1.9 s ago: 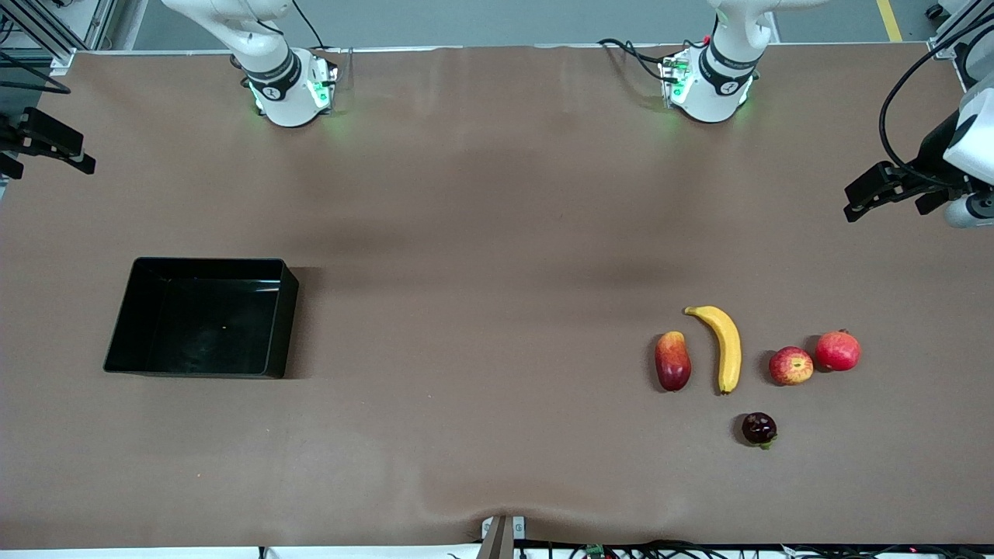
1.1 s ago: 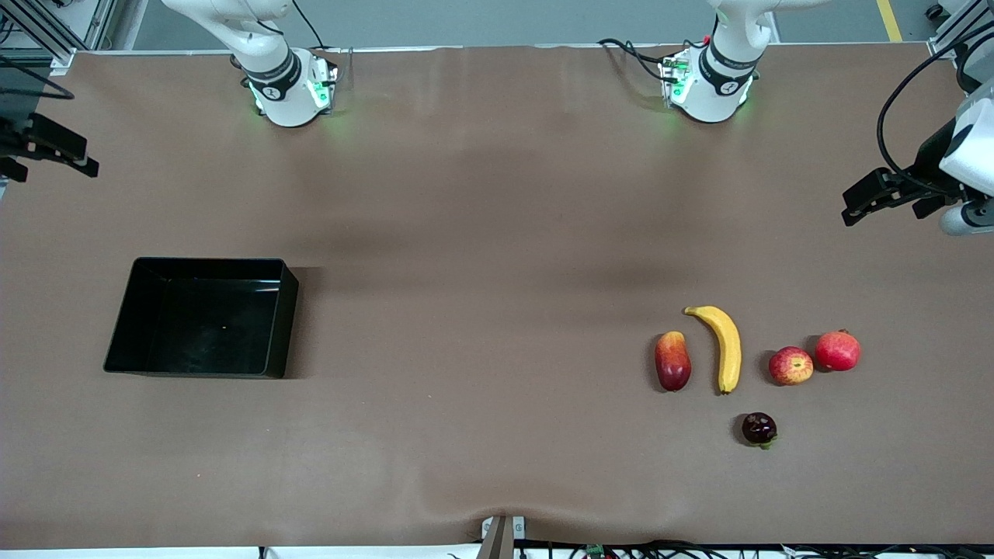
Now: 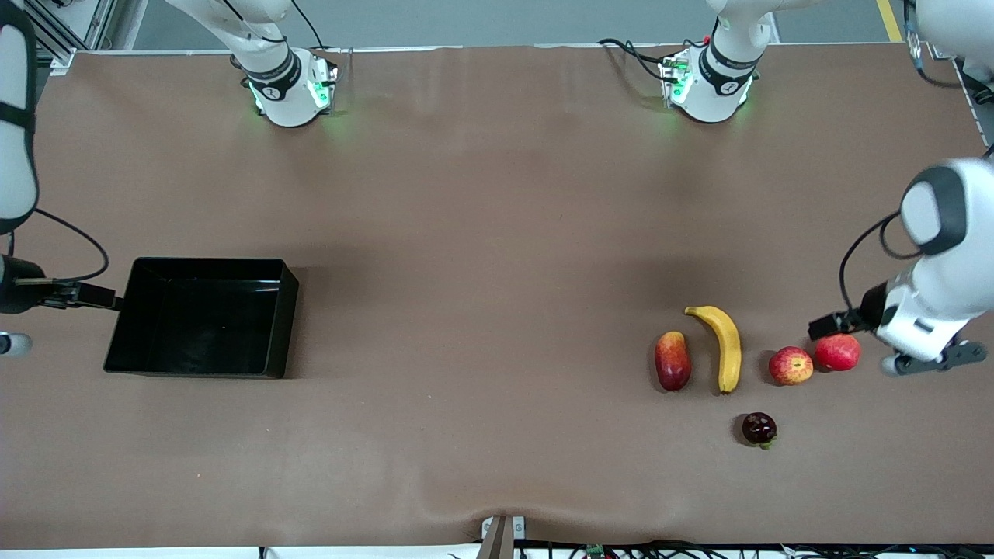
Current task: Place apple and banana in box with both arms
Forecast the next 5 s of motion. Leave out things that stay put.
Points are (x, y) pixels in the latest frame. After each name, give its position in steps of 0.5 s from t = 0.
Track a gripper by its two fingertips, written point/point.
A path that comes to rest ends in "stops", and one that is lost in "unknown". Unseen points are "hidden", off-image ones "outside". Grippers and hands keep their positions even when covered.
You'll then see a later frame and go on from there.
black box: (202, 317) (202, 317) (202, 317) (202, 317) (202, 317) (203, 317) (217, 315) (314, 320) (420, 308) (488, 290) (515, 284)
red-yellow apple: (791, 366) (791, 366) (791, 366) (791, 366) (791, 366) (792, 369) (797, 356) (774, 326) (729, 299) (696, 287) hidden
robot's left gripper: (813, 336)/(861, 327) (774, 365)/(815, 357) (773, 368)/(815, 361) (776, 367)/(819, 361) (776, 366)/(817, 362) (778, 369)/(812, 366) (781, 354)/(819, 352) (758, 323)/(799, 319) (715, 297)/(754, 287) (642, 278)/(678, 265) (599, 281)/(634, 267)
robot's right gripper: (66, 303)/(117, 305) (57, 318)/(103, 318) (82, 323)/(124, 323) (90, 339)/(131, 337) (125, 325)/(157, 324) (142, 325)/(145, 324) (155, 331)/(157, 331) (234, 350)/(234, 349) (356, 329)/(357, 329) (437, 296)/(439, 296) (471, 282)/(475, 282)

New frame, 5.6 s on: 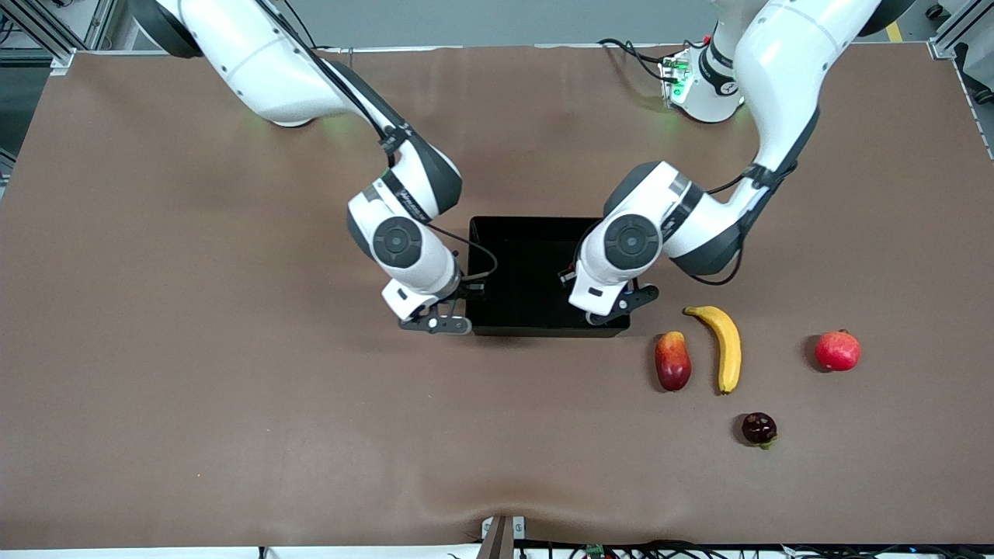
yellow banana: (722, 343) (722, 343) (722, 343) (722, 343) (722, 343) (722, 343) (722, 343) (722, 343) (724, 341) (730, 334) (709, 321)
robot's left gripper: (571, 278)/(602, 263) (567, 283)/(596, 268) (561, 284)/(589, 268) (560, 279)/(586, 262) (560, 278)/(587, 261) (568, 282)/(605, 261) (634, 304)/(679, 283) (714, 337)/(758, 322) (710, 340)/(748, 333) (723, 340)/(746, 336) (710, 307)/(730, 304)
robot's right gripper: (441, 297)/(481, 299) (384, 298)/(430, 304) (291, 242)/(345, 245) (161, 241)/(218, 242) (159, 266)/(214, 267) (89, 229)/(149, 231) (49, 194)/(111, 195) stops

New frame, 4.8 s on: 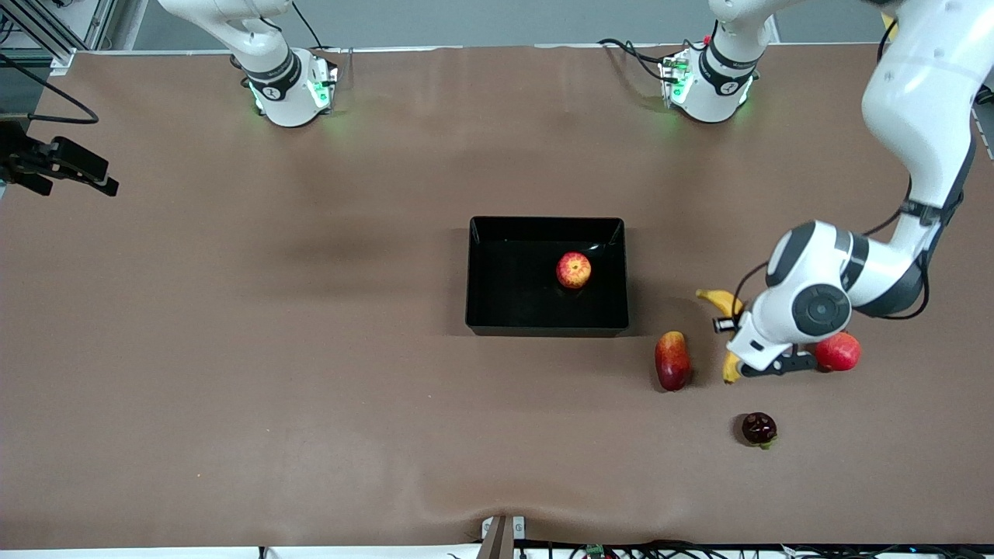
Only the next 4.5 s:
yellow banana: (733, 329) (663, 307) (594, 284) (540, 268) (534, 272) (527, 275) stops
robot's left gripper: (728, 325)/(746, 322) (636, 279)/(656, 273) (547, 247)/(564, 239) (532, 262)/(547, 253) (520, 273)/(542, 262) (550, 302)/(591, 282) (729, 303)/(787, 287) (824, 257)/(889, 243) (854, 205)/(919, 189) (834, 186)/(897, 174)

